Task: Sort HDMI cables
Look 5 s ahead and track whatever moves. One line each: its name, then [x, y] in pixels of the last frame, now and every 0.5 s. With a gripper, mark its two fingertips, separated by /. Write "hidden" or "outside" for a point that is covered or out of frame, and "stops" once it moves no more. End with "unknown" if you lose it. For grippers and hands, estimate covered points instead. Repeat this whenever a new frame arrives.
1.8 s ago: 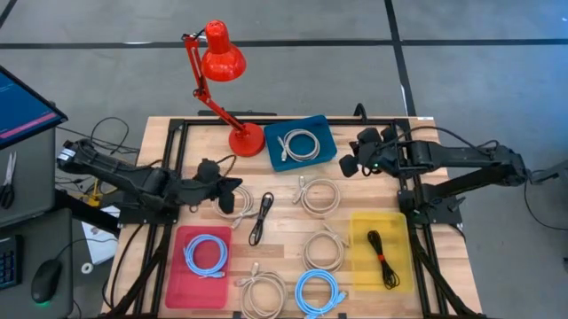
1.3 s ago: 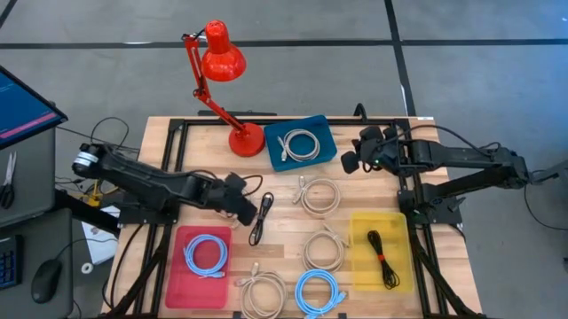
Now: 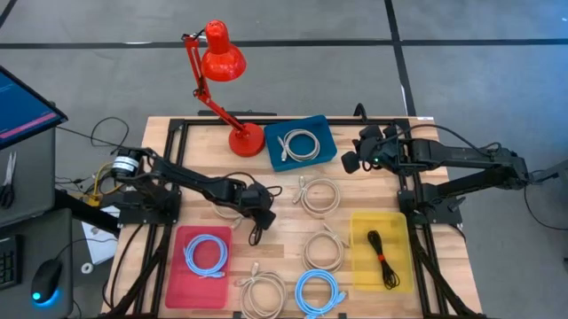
black bundled cable: [261, 219] [263, 217] [271, 212] [275, 182] [277, 167] [277, 166] [277, 165] [276, 163] [277, 162] [278, 161] [283, 159]
robot's left gripper: [259, 212]/[265, 216] [264, 213]/[268, 216] [275, 212]/[276, 212] [278, 180]/[278, 181] [280, 162]/[280, 163] [280, 161]/[281, 162] [280, 161]/[280, 162] [279, 160]/[280, 160] [280, 162]/[280, 163] stops
robot's right gripper: [352, 141]/[352, 141] [353, 141]/[353, 141] [351, 145]/[351, 145] [330, 160]/[330, 160] [316, 159]/[316, 159] [297, 162]/[298, 158] [289, 168]/[290, 159] [277, 163]/[279, 157] [281, 155]/[281, 155] [282, 154]/[282, 154] [288, 152]/[288, 152]

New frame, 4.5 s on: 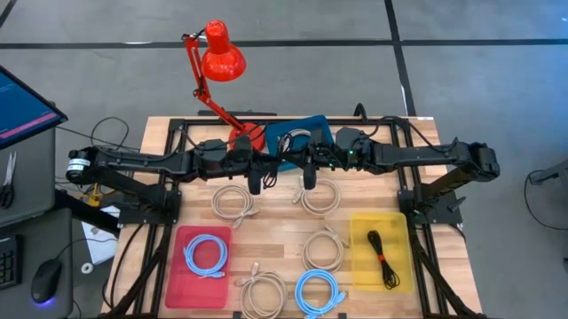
black bundled cable: [278, 161] [283, 159] [332, 169] [364, 192] [377, 219] [376, 236] [370, 249] [366, 257] stops
robot's right gripper: [282, 154]/[282, 154] [288, 152]/[288, 152] [334, 158]/[334, 158] [372, 187]/[372, 187] [380, 212]/[380, 212] [378, 234]/[378, 234] [372, 243]/[372, 243] [367, 248]/[367, 248] [365, 247]/[365, 247] [361, 250]/[365, 246] [350, 244]/[352, 239]

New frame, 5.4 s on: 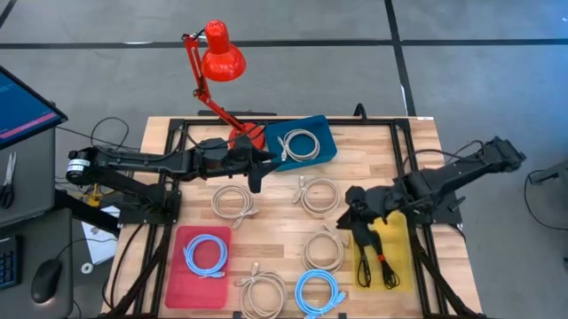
robot's right gripper: [337, 228]/[337, 224] [330, 208]/[330, 203] [329, 212]/[329, 200] [333, 212]/[333, 202] [331, 207]/[331, 204] [319, 202]/[319, 202] [312, 188]/[312, 188] [317, 192]/[317, 192] [316, 201]/[317, 193] [318, 212]/[319, 199] [320, 217]/[321, 205]

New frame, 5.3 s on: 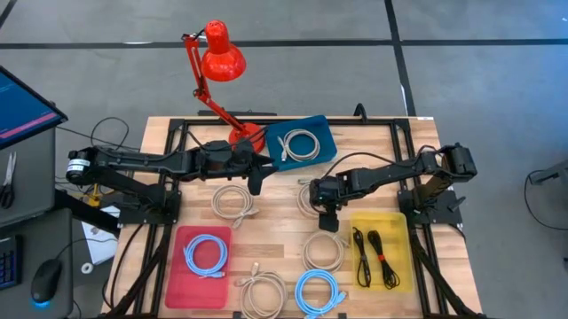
light grey coiled cable: [317, 198] [317, 197] [318, 194] [313, 192] [304, 178] [300, 144] [297, 141] [292, 141] [289, 142] stops
robot's left gripper: [275, 161]/[278, 168] [275, 161]/[278, 168] [274, 162]/[278, 169] [274, 162]/[277, 170] [273, 162]/[277, 170] [273, 162]/[277, 170] [273, 162]/[277, 170] [272, 163]/[276, 171] [271, 165]/[275, 172] [271, 165]/[275, 172] [273, 174]/[275, 182]
robot's right gripper: [319, 218]/[321, 206] [315, 219]/[317, 208] [315, 213]/[316, 211] [310, 214]/[310, 213] [303, 201]/[303, 200] [300, 167]/[300, 166] [294, 150]/[294, 149] [286, 157]/[287, 156] [282, 153]/[283, 149] [292, 145]/[295, 136] [318, 158]/[318, 154]

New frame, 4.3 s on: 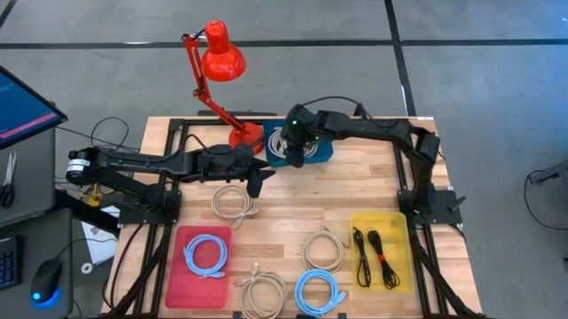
robot's left gripper: [271, 165]/[275, 172] [272, 171]/[275, 179] [274, 172]/[276, 180] [254, 167]/[254, 167] [225, 165]/[225, 165] [222, 177]/[223, 178] [224, 189]/[226, 191] [223, 183]/[229, 193] [230, 182]/[236, 191] [235, 184]/[240, 193] [231, 190]/[235, 197]
robot's right gripper: [285, 150]/[287, 142] [309, 152]/[310, 145] [329, 166]/[329, 166] [342, 171]/[342, 171] [342, 177]/[342, 177] stops

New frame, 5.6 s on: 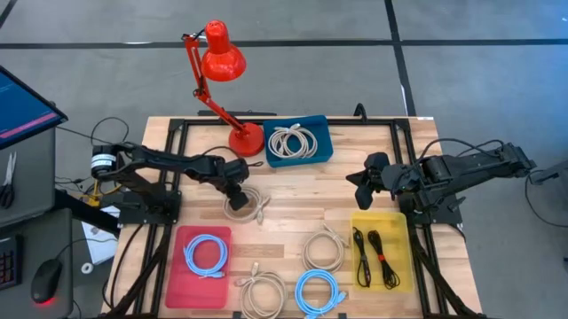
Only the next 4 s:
light grey coiled cable: [244, 204] [253, 189] [264, 176] [276, 163] [288, 149] [297, 137] [299, 133] [298, 135] [297, 139]
robot's left gripper: [237, 192]/[238, 192] [243, 178]/[243, 178] [252, 160]/[252, 160] [268, 144]/[269, 145] [277, 138]/[277, 138] [278, 123]/[279, 123] [288, 117]/[288, 118] [286, 125]/[286, 125] [287, 122]/[291, 127]

